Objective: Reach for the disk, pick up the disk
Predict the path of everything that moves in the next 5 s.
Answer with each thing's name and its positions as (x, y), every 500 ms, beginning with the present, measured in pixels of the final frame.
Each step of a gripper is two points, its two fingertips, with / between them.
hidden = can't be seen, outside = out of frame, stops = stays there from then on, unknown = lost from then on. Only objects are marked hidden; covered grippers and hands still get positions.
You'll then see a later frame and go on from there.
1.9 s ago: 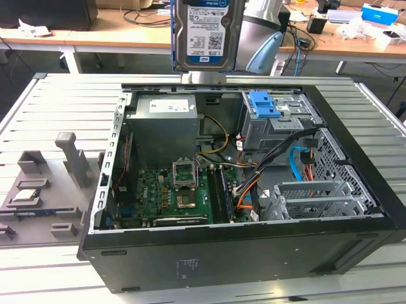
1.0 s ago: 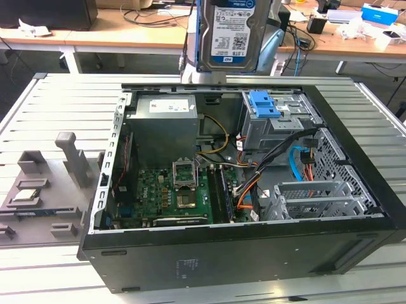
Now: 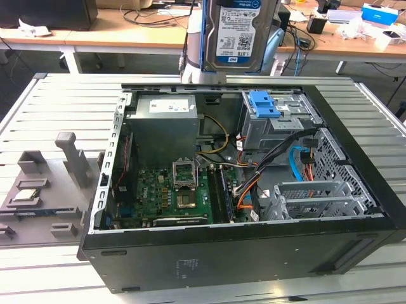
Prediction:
hard disk in blue caddy: (238, 25) (239, 28) (240, 31) (242, 33) (243, 35) (244, 38) (246, 40) (248, 43) (249, 46) (251, 48) (252, 51)
black two-finger gripper: (225, 6)/(223, 3) (226, 9)/(224, 4) (227, 11)/(226, 6) (228, 13)/(227, 8) (229, 15)/(228, 10) (230, 17)/(229, 12) (232, 20)/(230, 14) (233, 23)/(232, 17) (234, 26)/(233, 20) (235, 28)/(234, 22) (237, 32)/(235, 25)

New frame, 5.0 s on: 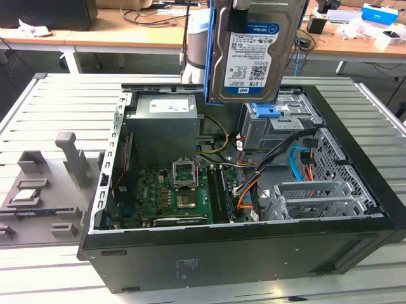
hard disk in blue caddy: (252, 51) (254, 53) (257, 57) (259, 61) (262, 63) (264, 65) (266, 69) (268, 73) (270, 77) (273, 81) (276, 85)
black two-finger gripper: (237, 32)/(235, 25) (238, 34)/(236, 27) (239, 39)/(237, 31) (242, 44)/(240, 35) (243, 46)/(241, 38) (245, 50)/(243, 41) (246, 54)/(244, 45) (248, 59)/(246, 50) (250, 63)/(247, 53) (252, 68)/(249, 58) (254, 74)/(251, 63)

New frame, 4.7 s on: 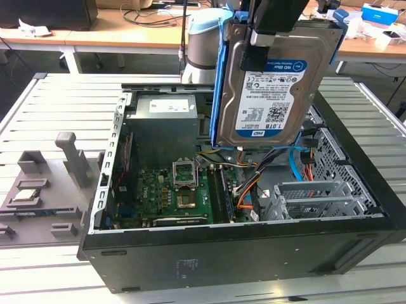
hard disk in blue caddy: (274, 82) (277, 87) (279, 93) (282, 98) (283, 103) (285, 107) (290, 109) (296, 110) (303, 110) (310, 111) (317, 112)
black two-finger gripper: (252, 70)/(250, 60) (255, 76)/(252, 65) (257, 82)/(254, 71) (259, 88)/(256, 76) (261, 95)/(257, 83) (262, 99)/(258, 87) (269, 101)/(265, 89) (276, 103)/(272, 91) (285, 104)/(280, 92) (293, 104)/(288, 92) (301, 105)/(295, 93)

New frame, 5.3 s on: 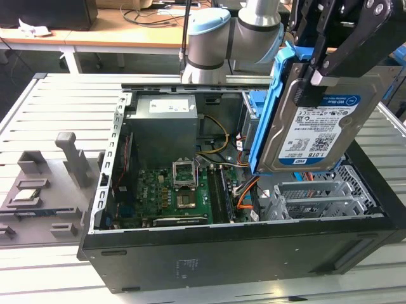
hard disk in blue caddy: (321, 112) (326, 113) (331, 113) (335, 114) (339, 115) (343, 116) (346, 118) (348, 121) (349, 124) (352, 126) (353, 128)
black two-finger gripper: (306, 106)/(300, 94) (312, 106)/(305, 94) (318, 107)/(311, 95) (323, 108)/(315, 96) (328, 109)/(320, 97) (333, 110)/(325, 98) (336, 112)/(328, 100) (338, 116)/(330, 104) (340, 120)/(331, 108) (343, 123)/(334, 110) (345, 125)/(336, 112)

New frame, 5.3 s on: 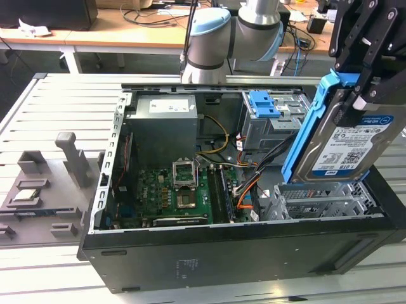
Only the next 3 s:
hard disk in blue caddy: (354, 129) (355, 130) (355, 132) (354, 135) (352, 138) (350, 142) (350, 144)
black two-finger gripper: (346, 125)/(338, 113) (347, 127)/(339, 114) (348, 129)/(339, 117) (346, 133)/(337, 121) (344, 137)/(336, 124) (342, 141)/(334, 128) (341, 143)/(333, 130)

